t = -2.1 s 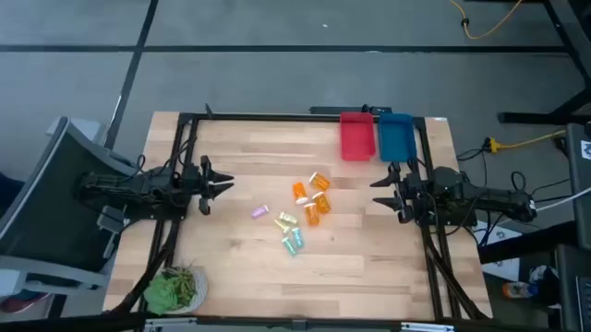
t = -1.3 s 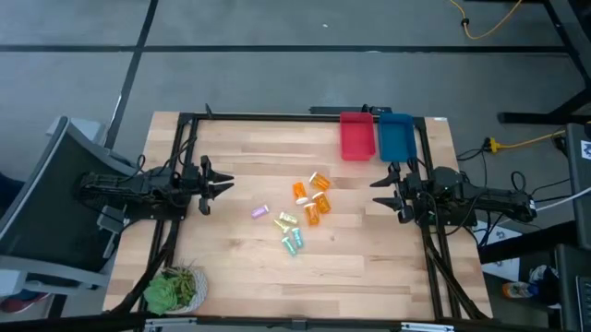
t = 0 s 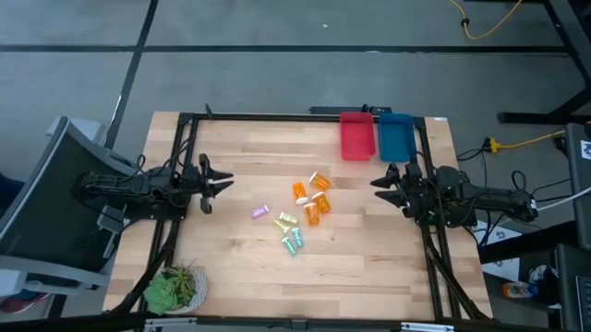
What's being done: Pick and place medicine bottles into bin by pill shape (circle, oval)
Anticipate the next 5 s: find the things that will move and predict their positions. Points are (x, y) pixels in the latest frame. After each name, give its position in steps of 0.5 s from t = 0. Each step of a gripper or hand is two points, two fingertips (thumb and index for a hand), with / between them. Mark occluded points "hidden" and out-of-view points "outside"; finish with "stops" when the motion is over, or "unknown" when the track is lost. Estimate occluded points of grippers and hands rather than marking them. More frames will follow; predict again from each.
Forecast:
robot's left gripper: (233, 175)/(234, 181) (233, 175)/(234, 181) (233, 175)/(234, 181) (231, 165)/(232, 170) (227, 157)/(229, 161) stops
robot's right gripper: (375, 193)/(370, 184) (361, 190)/(358, 179) (344, 171)/(350, 161) (336, 161)/(342, 150) (331, 150)/(340, 135) (332, 126)/(345, 112) (326, 137)/(337, 123) (321, 176)/(330, 163) (318, 187)/(326, 173) stops

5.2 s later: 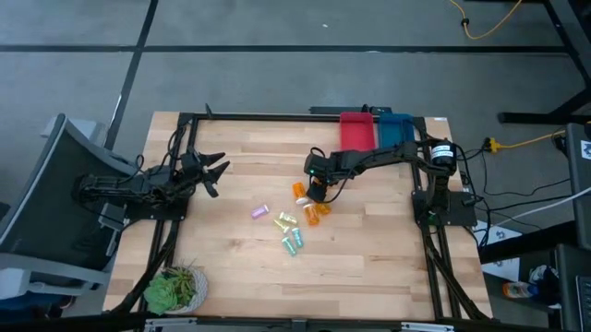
orange pill bottle: (319, 181) (319, 181) hidden hidden hidden (363, 127) (371, 127) (374, 127) (382, 128) (390, 129) (394, 130)
robot's right gripper: (315, 186)/(322, 176) (316, 185)/(321, 178) (313, 176)/(318, 168) (324, 151)/(329, 142) (346, 126)/(354, 120) (357, 135)/(365, 130) (366, 126)/(375, 122) (363, 131)/(371, 125) (378, 131)/(386, 125) (389, 132)/(399, 129) (386, 131)/(397, 128)

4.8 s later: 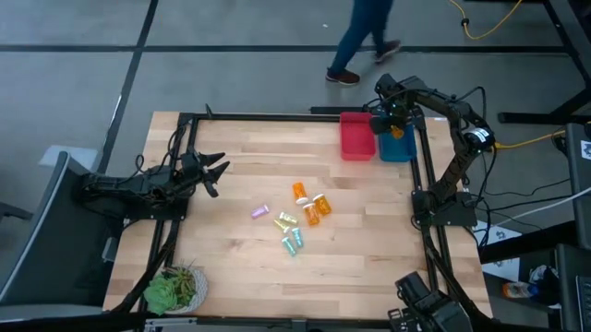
hand on the left: outside outside outside outside outside outside outside outside outside (172, 32)/(171, 37) (131, 79)/(137, 83)
robot's right gripper: (388, 133)/(398, 130) (386, 131)/(396, 128) (386, 130)/(401, 126) (362, 122)/(374, 119) (327, 160)/(334, 151) (326, 175)/(336, 164) (323, 186)/(335, 176) (320, 207)/(331, 197) (319, 209)/(330, 199) (321, 209)/(332, 200) (326, 200)/(333, 194)

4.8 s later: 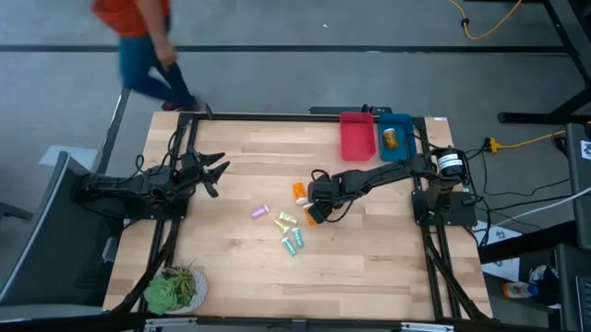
hand on the left: (163, 66)/(169, 71) (81, 97)/(90, 100) (54, 106)/(62, 109) (48, 106)/(56, 109) (33, 94)/(41, 98) outside outside (12, 101)/(21, 103) (14, 103)/(23, 105) (7, 103)/(16, 105) outside
robot's right gripper: (323, 207)/(330, 201) (353, 163)/(363, 158) (380, 132)/(391, 129) (391, 134)/(401, 132) (394, 134)/(408, 131) (365, 138)/(379, 135) (312, 154)/(320, 145) (302, 198)/(310, 188) (305, 215)/(318, 208) (309, 217)/(322, 211) (311, 211)/(323, 204)

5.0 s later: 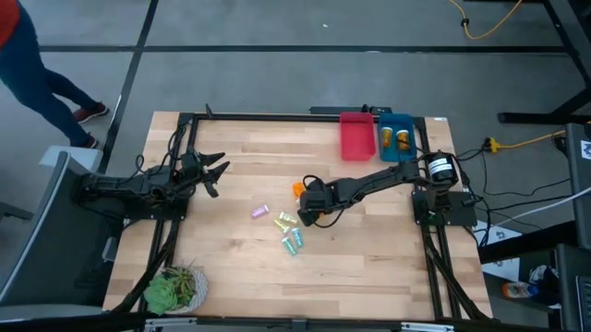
orange pill bottle: (316, 210) hidden hidden hidden hidden (397, 130) (397, 137) (395, 141) stops
hand on the left: outside outside outside outside outside (106, 8)/(113, 13) (235, 3)/(242, 7) outside outside outside outside
robot's right gripper: (311, 211)/(323, 204) (316, 206)/(325, 201) (349, 167)/(360, 162) (381, 134)/(392, 130) (388, 125)/(399, 122) (392, 129)/(403, 127) (391, 135)/(402, 133) (390, 136)/(405, 133) (362, 125)/(376, 121) (312, 153)/(323, 146) (292, 185)/(303, 178)

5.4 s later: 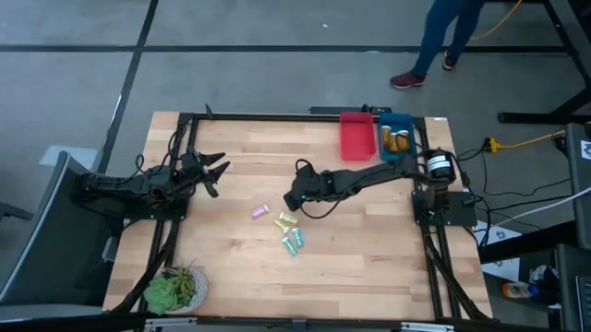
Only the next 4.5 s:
robot's right gripper: (292, 191)/(304, 184) (298, 195)/(310, 188) (305, 196)/(315, 186) (311, 191)/(319, 185) (341, 155)/(349, 147) (381, 123)/(393, 119) (380, 142)/(391, 140) (389, 140)/(400, 139) (388, 139)/(401, 139) (359, 136)/(371, 133)

